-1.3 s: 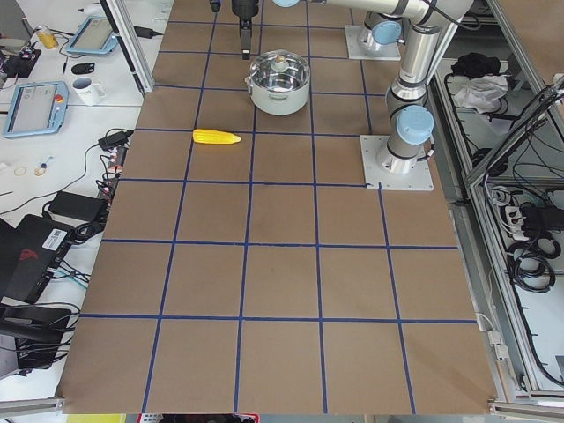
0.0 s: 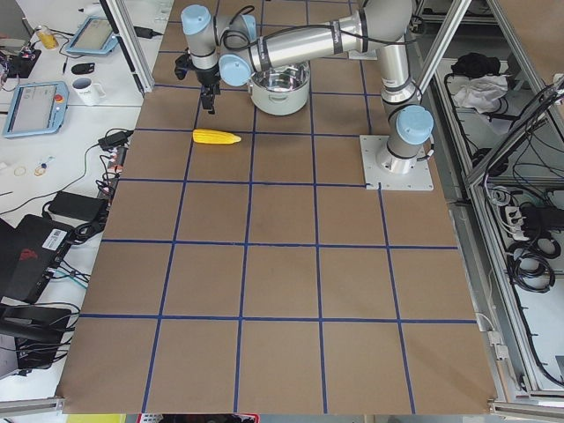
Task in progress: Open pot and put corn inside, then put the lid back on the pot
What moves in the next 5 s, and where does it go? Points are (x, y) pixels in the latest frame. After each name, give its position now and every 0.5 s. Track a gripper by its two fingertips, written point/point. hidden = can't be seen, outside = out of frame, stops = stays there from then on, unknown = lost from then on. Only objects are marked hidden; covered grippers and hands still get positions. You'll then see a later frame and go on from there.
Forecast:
yellow corn cob: (216, 137) (216, 138) (216, 139) (218, 134) (223, 119) (229, 104) (236, 91) (246, 83) (254, 82) (261, 85) (270, 81)
glass pot lid: (279, 69) (279, 69) (279, 69) (279, 69) (279, 69) (279, 69) (279, 69) (279, 69) (279, 63) (278, 53) (278, 48)
robot's left gripper: (213, 112)/(218, 94) (213, 140)/(215, 122) (220, 149)/(220, 132) (220, 146)/(220, 137) (218, 139)/(218, 133) (227, 117)/(228, 111) (240, 97)/(240, 90) (250, 87)/(251, 81) (264, 90)/(264, 84) (267, 92)/(267, 86) (273, 89)/(273, 83)
robot's right gripper: outside (266, 42)/(270, 28) (276, 62)/(278, 47) (280, 68)/(282, 54) (281, 68)/(282, 58) (279, 68)/(281, 58) (278, 67)/(279, 57) (278, 66)/(279, 58) (277, 64)/(279, 57) (276, 54)/(277, 47) (271, 16)/(272, 9)

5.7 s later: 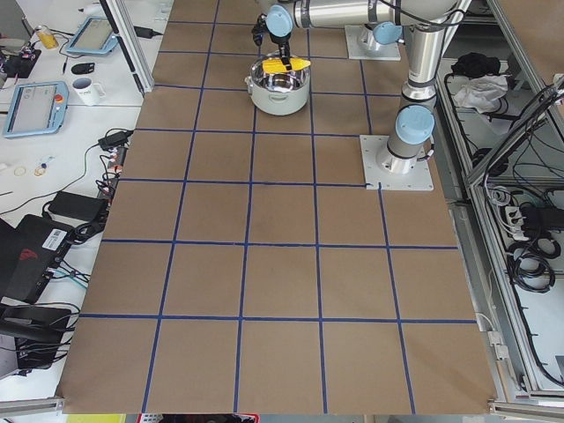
yellow corn cob: (285, 65) (283, 71) (281, 78) (279, 82) stops
glass pot lid: hidden hidden hidden hidden (277, 30) (277, 42) (278, 62) (279, 66) stops
robot's left gripper: (290, 70)/(290, 65) (286, 76)/(286, 71) (279, 73)/(279, 61) (283, 73)/(284, 56) (278, 81)/(276, 63) (277, 79)/(273, 61) (277, 76)/(274, 57) (276, 74)/(273, 54) (271, 73)/(268, 53) stops
robot's right gripper: outside outside outside outside (269, 1)/outside (269, 41)/(272, 33) (275, 61)/(278, 53) (279, 65)/(281, 57) stops

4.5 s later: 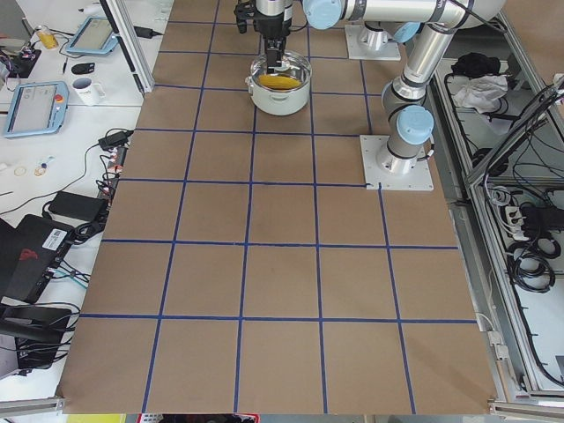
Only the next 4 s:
robot's right gripper: (278, 65)/(281, 58) (278, 65)/(281, 58) (278, 65)/(280, 57) (278, 65)/(280, 57) (278, 65)/(280, 57) (277, 65)/(280, 56) (276, 63)/(280, 50) (268, 24)/(271, 11) outside

